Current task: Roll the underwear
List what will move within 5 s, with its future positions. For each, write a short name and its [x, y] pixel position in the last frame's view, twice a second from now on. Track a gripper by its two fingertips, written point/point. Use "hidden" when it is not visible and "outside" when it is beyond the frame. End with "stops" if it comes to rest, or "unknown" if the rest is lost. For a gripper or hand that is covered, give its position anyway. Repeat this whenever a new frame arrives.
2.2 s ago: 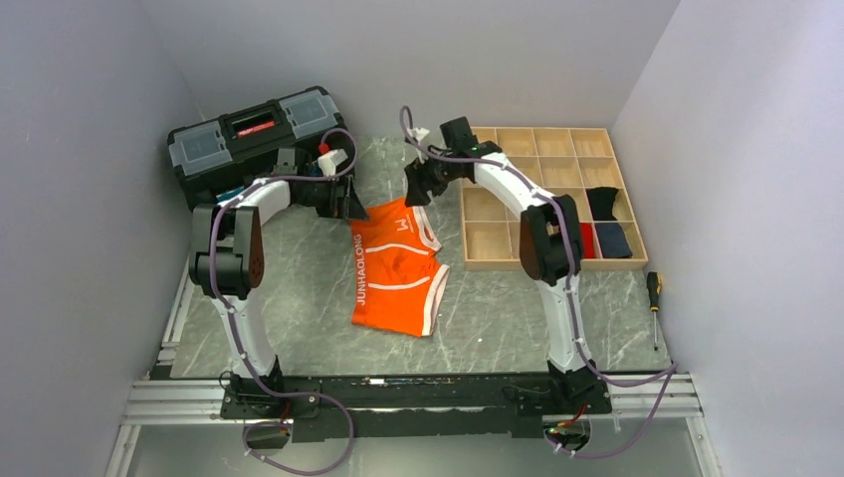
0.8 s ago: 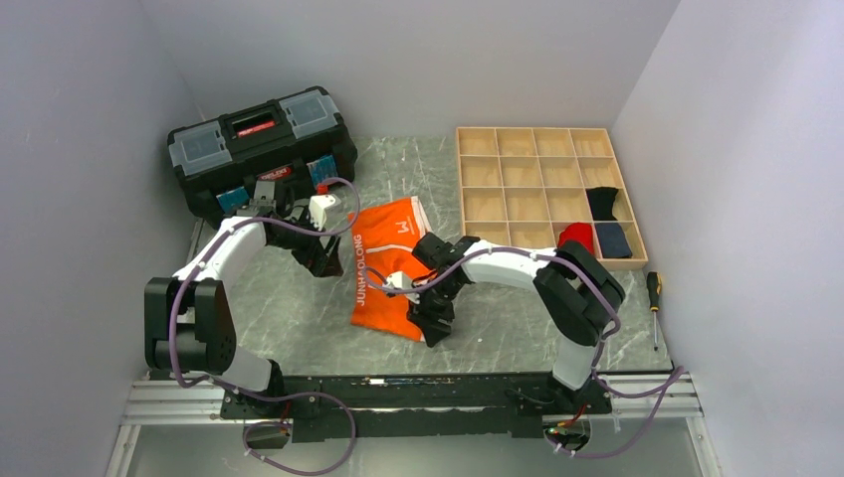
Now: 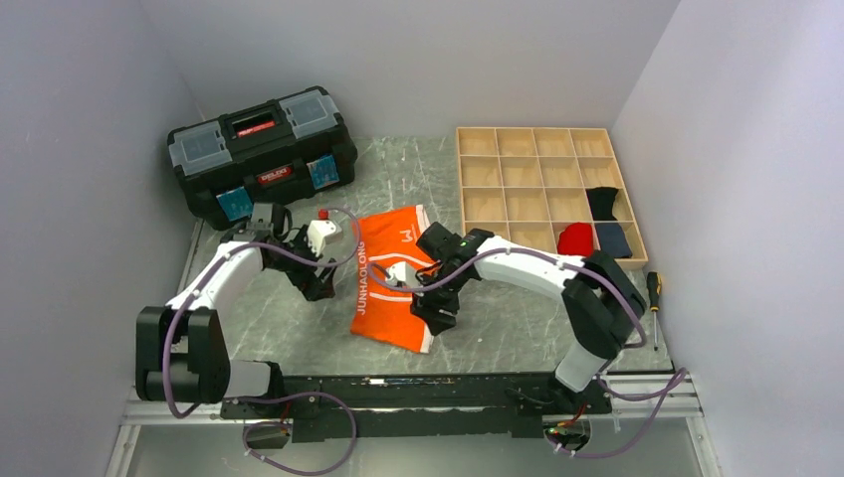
robot's left gripper: [317, 269]/[334, 293] [310, 262]/[331, 285] [338, 275]/[354, 302] [345, 288]/[357, 319] [344, 290]/[356, 323] [343, 292]/[354, 326] [335, 289]/[347, 323] [320, 275]/[338, 304] [314, 272]/[335, 298] [317, 277]/[336, 304] [333, 280]/[345, 311]
robot's right gripper: [432, 335]/[431, 316] [428, 349]/[425, 329] [428, 368]/[422, 348] [426, 366]/[421, 347] [428, 371]/[422, 352] [431, 365]/[425, 347] [423, 355]/[420, 342] [424, 359]/[421, 346] [421, 350]/[421, 350] [420, 330]/[420, 330] [421, 309]/[421, 309]

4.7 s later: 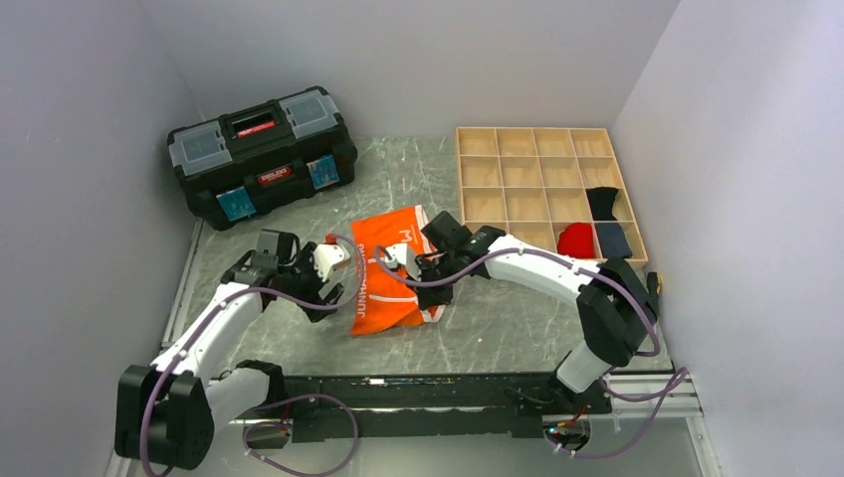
orange underwear with white trim: [394, 270] [394, 270] [395, 269] [396, 268] [395, 268] [395, 268] [393, 264] [390, 257] [389, 253] stops
robot's left gripper: [320, 280]/[337, 308] [355, 297]/[359, 327] [363, 313]/[363, 338] [365, 319]/[364, 334] [364, 337]/[364, 337] [366, 344]/[366, 344] [358, 280]/[358, 280] [345, 251]/[345, 251] [345, 248]/[345, 248] [345, 242]/[345, 242] [343, 237]/[346, 241]
robot's right gripper: [420, 308]/[420, 308] [422, 310]/[422, 309] [425, 305]/[425, 305] [426, 306]/[426, 305] [428, 311]/[428, 311] [433, 330]/[433, 330] [420, 250]/[420, 250] [411, 222]/[411, 222] [404, 213]/[404, 213] [404, 214]/[405, 213] [404, 216]/[409, 208]

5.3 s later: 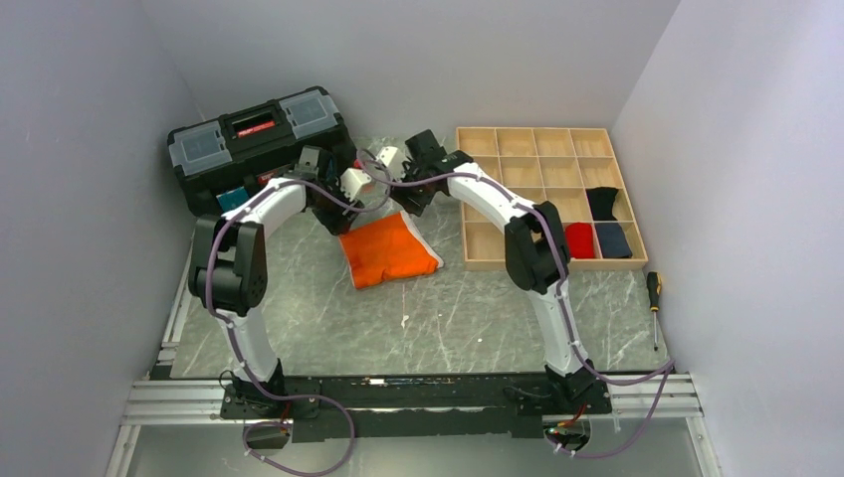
orange underwear with white trim: [388, 250] [388, 250] [388, 250] [389, 252] [391, 254] [392, 257] [392, 260] [392, 263] stops
robot's left gripper: [335, 214]/[348, 231] [321, 214]/[344, 235] [359, 261]/[365, 274] [363, 279]/[372, 288] [363, 280]/[373, 291] [367, 288]/[377, 302] [365, 294]/[375, 311] [362, 296]/[372, 315] [365, 302]/[372, 324] [360, 293]/[367, 319] [337, 248]/[353, 263]
robot's right gripper: [407, 212]/[416, 194] [407, 233]/[415, 215] [411, 270]/[413, 256] [419, 281]/[421, 271] [425, 280]/[427, 269] [428, 279]/[429, 267] [421, 273]/[423, 262] [425, 284]/[427, 274] [427, 286]/[429, 276] [420, 269]/[422, 257] [419, 263]/[422, 249]

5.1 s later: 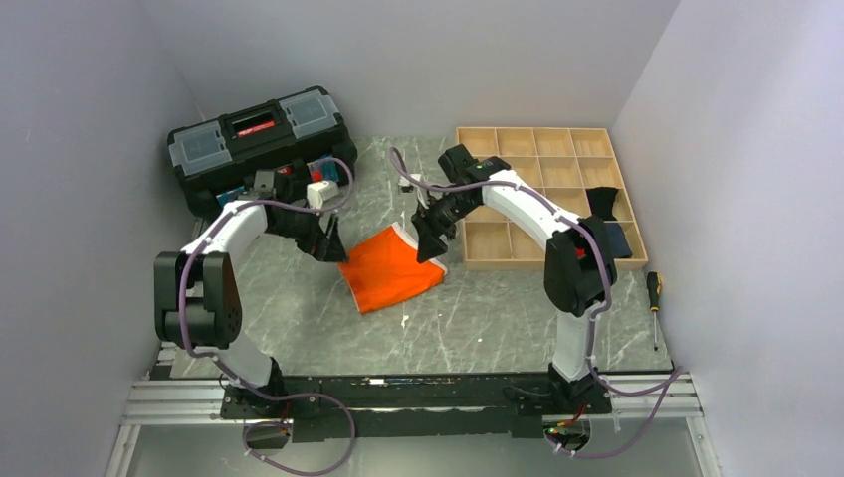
orange underwear with white trim: [390, 269] [390, 269] [390, 269] [394, 277] [404, 298] [410, 309] [408, 306] [403, 301] [394, 300] [382, 305] [380, 306]
robot's left gripper: [332, 247]/[349, 259] [289, 242]/[311, 247] [276, 246]/[300, 251] [278, 250]/[301, 254] [275, 249]/[299, 254] [269, 245]/[295, 253] [268, 240]/[295, 247] [266, 239]/[293, 247] [222, 239]/[257, 243] [216, 244]/[250, 246] [254, 237]/[282, 246]
robot's right gripper: [417, 262]/[421, 246] [361, 299]/[362, 278] [361, 314]/[361, 296] [367, 325]/[366, 312] [425, 360]/[420, 345] [424, 320]/[422, 299] [423, 294]/[427, 279] [415, 290]/[420, 276] [372, 287]/[373, 269] [374, 310]/[372, 286] [404, 319]/[402, 296]

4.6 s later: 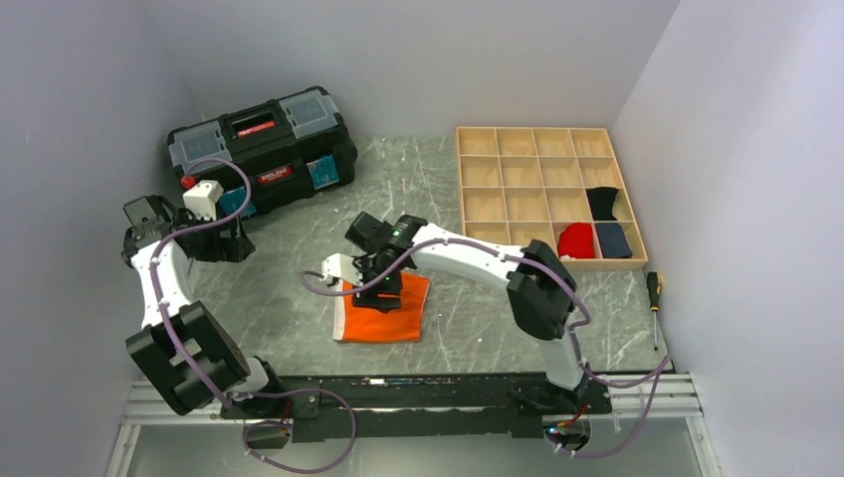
robot's left gripper: [219, 244]/[253, 247] [284, 236]/[307, 248] [345, 253]/[355, 257] [352, 264]/[361, 270] [344, 269]/[359, 274] [344, 269]/[359, 275] [330, 255]/[347, 275] [266, 237]/[300, 256] [262, 242]/[297, 259] stops
robot's right gripper: [383, 312]/[380, 288] [409, 312]/[409, 290] [411, 283]/[413, 268] [410, 295]/[412, 284] [414, 302]/[416, 293] [418, 303]/[420, 293] [423, 310]/[423, 291] [412, 343]/[408, 322] [409, 347]/[405, 328] [412, 349]/[408, 331] [410, 344]/[408, 335]

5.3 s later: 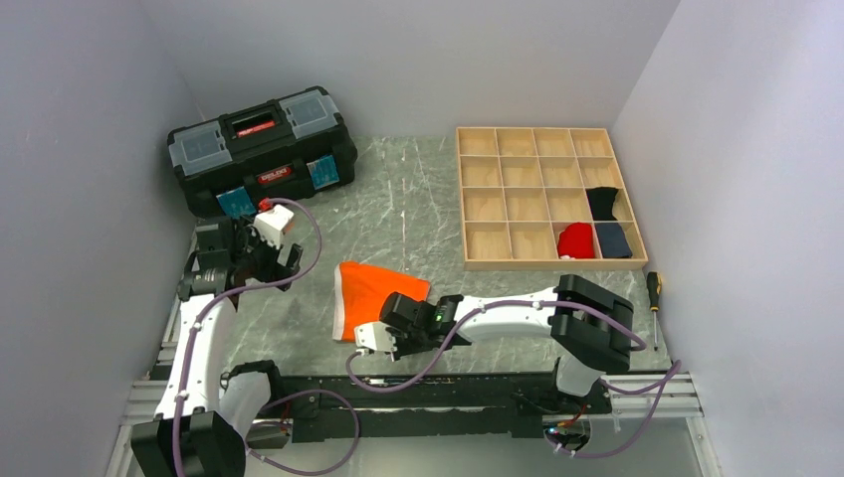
robot's left gripper: [265, 247]/[298, 267] [283, 263]/[310, 286] [315, 281]/[329, 316] [339, 309]/[340, 343] [337, 320]/[335, 343] [339, 327]/[336, 347] [337, 333]/[336, 342] [337, 336]/[337, 336] [338, 342]/[338, 342] [348, 334]/[348, 334] [353, 305]/[353, 305]
robot's right gripper: [409, 340]/[409, 338] [409, 335]/[409, 335] [404, 324]/[404, 323] [408, 326]/[408, 325] [408, 327]/[408, 327] [408, 328]/[408, 328] [408, 328]/[408, 328] [409, 327]/[409, 327] [409, 336]/[409, 336] [419, 327]/[419, 326] [423, 309]/[423, 309]

